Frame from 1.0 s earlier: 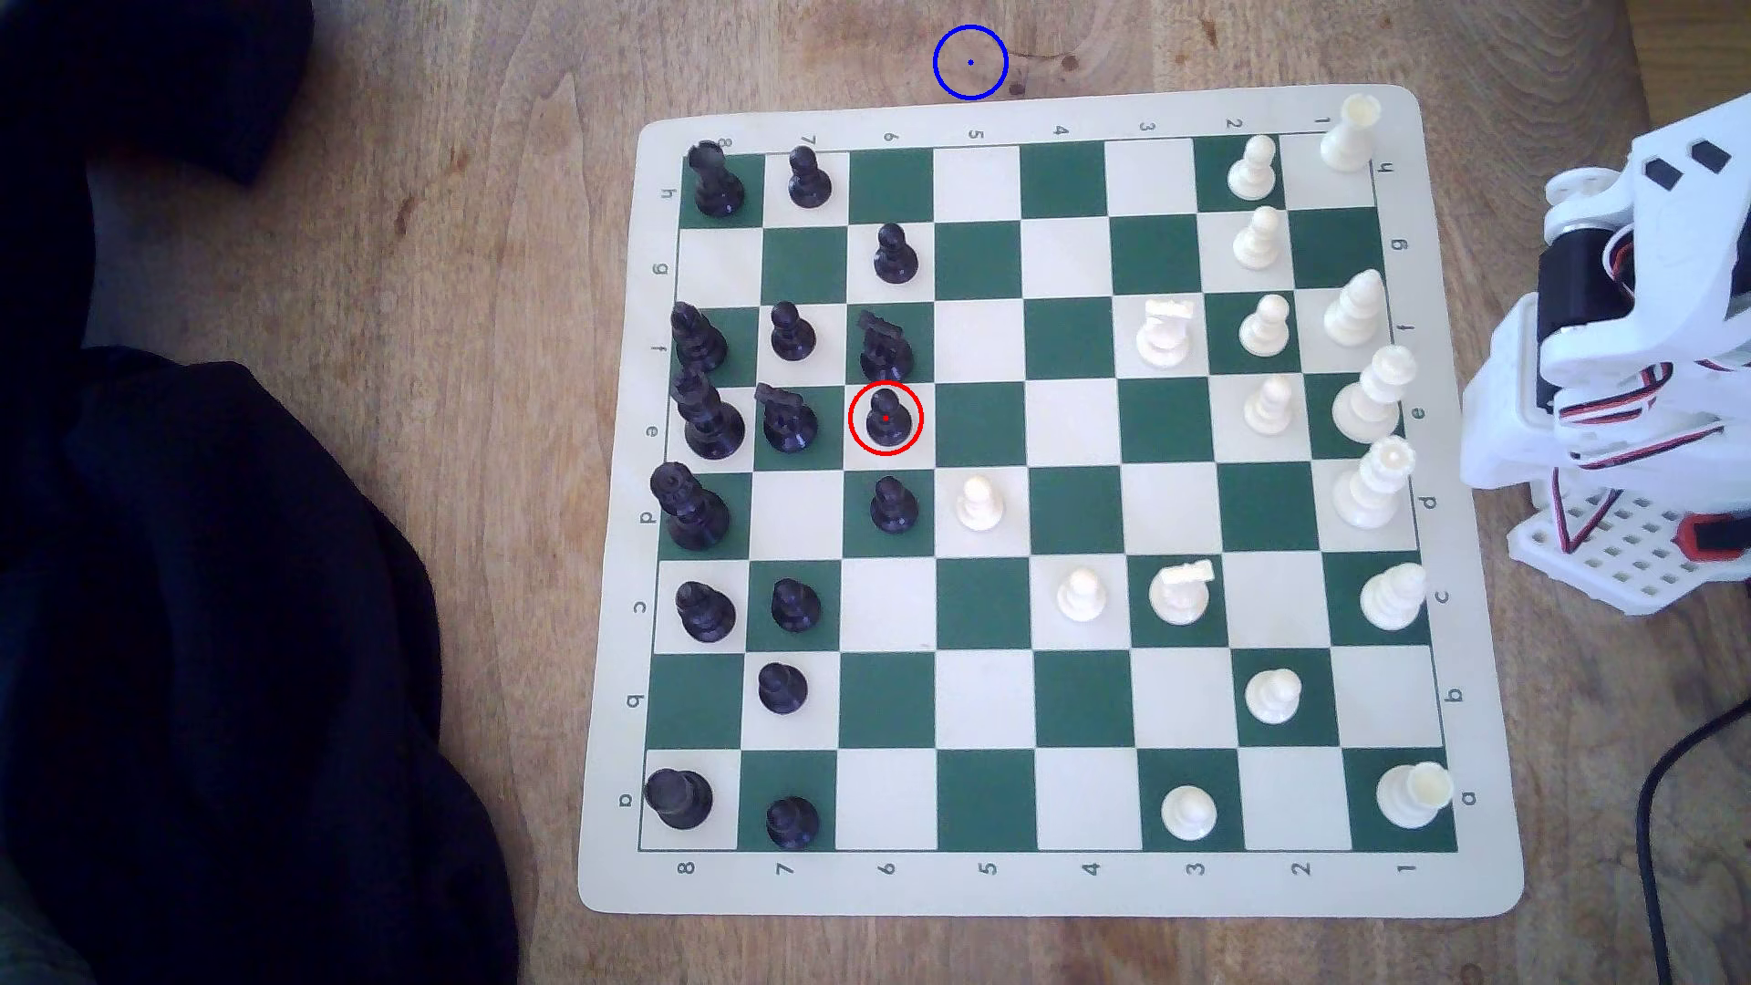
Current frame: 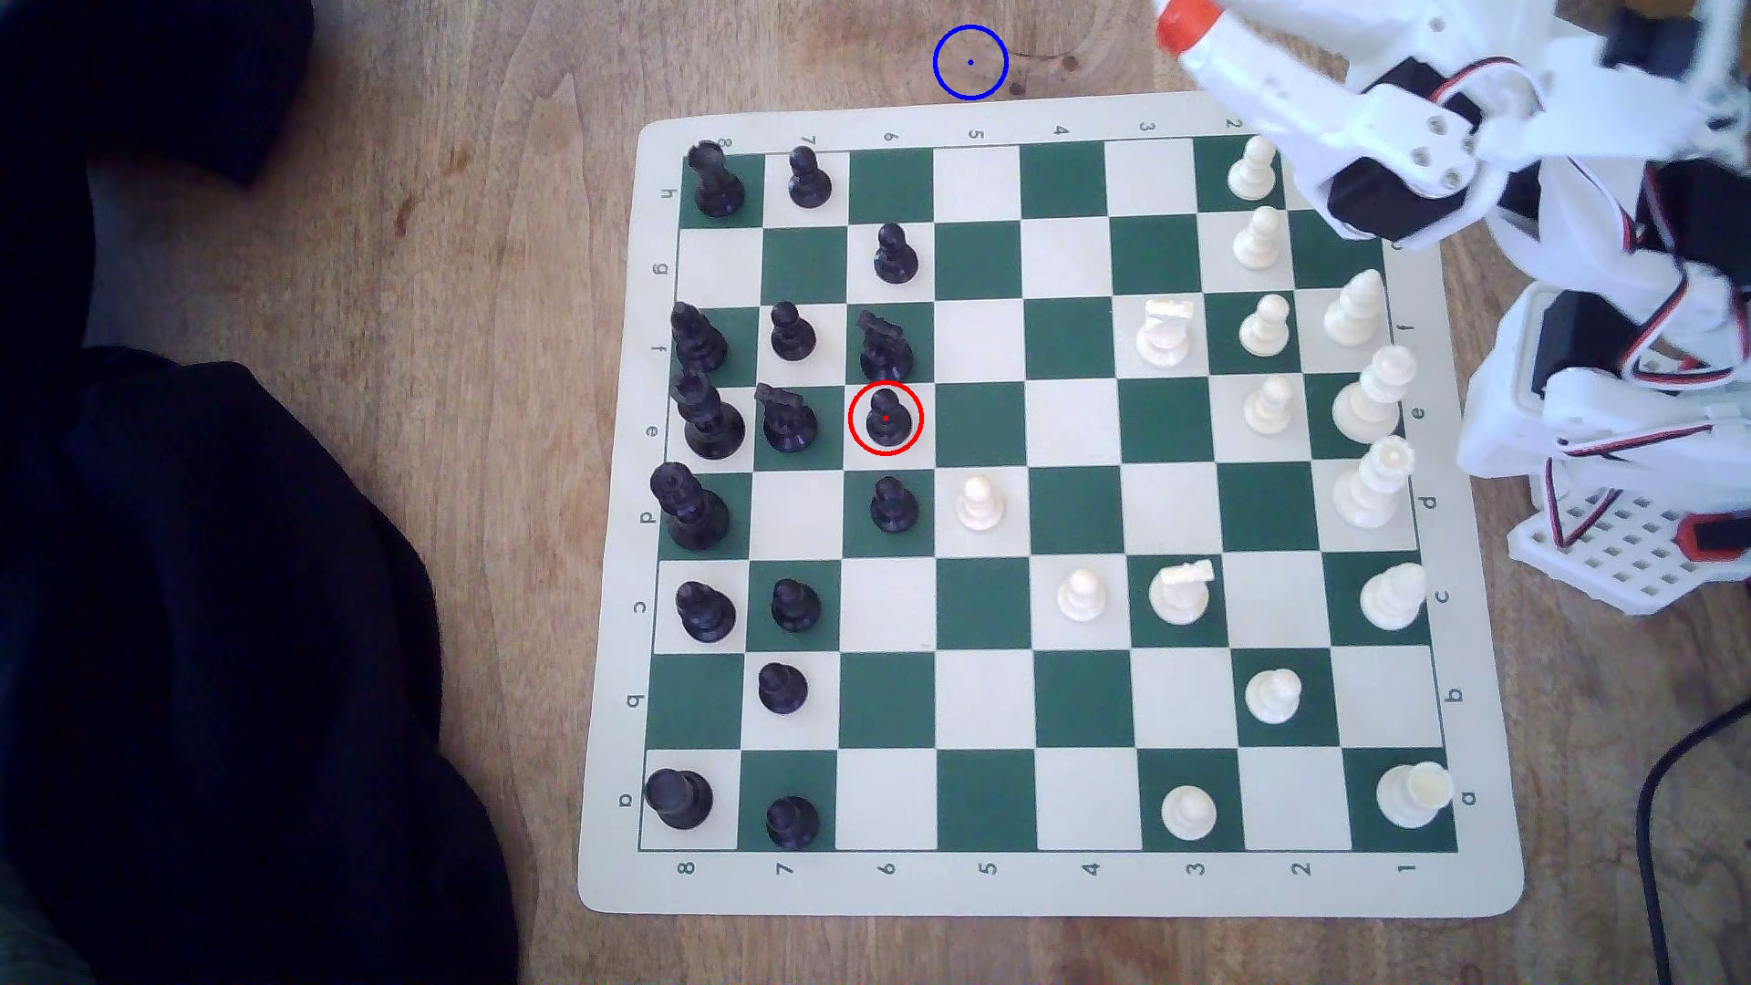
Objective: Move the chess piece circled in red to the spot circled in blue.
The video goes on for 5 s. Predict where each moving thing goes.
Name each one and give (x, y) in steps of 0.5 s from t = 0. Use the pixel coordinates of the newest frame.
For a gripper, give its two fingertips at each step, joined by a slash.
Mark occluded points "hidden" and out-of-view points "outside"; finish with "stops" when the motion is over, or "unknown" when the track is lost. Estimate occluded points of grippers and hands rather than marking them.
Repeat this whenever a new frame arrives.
gripper: (1100, 26)/(1100, 27) (1043, 220)/(1043, 221) (945, 272)/(939, 319) (876, 355)/(874, 397) (884, 399)/(883, 439) (893, 441)/(894, 476) (886, 450)/(887, 493) (873, 443)/(872, 483) (849, 438)/(849, 454) (860, 457)/(860, 498) (873, 467)/(873, 482)

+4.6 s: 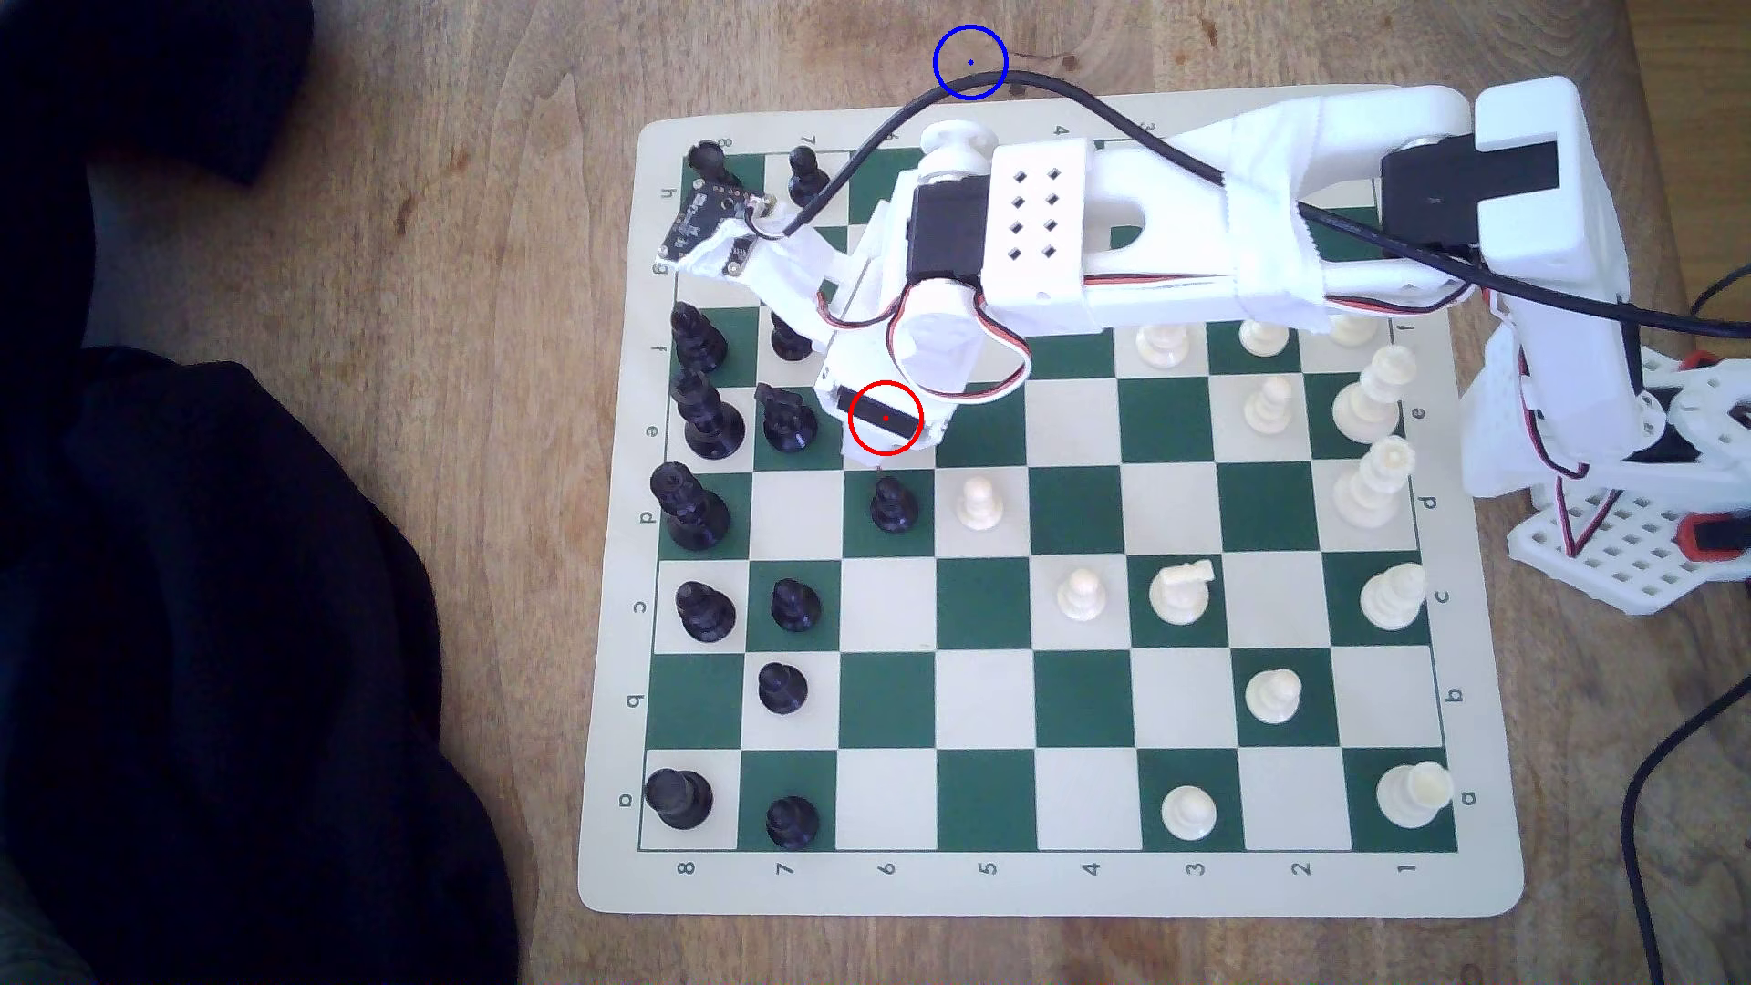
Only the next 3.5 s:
black pawn: hidden hidden hidden (980, 25) (1001, 71) (982, 71) stops
gripper: (865, 457)/(864, 493) (873, 466)/(874, 481) (876, 183)/(872, 198) (910, 32)/(903, 44) (938, 75)/(931, 86) (905, 78)/(898, 89) (906, 77)/(898, 90) (907, 87)/(879, 131)

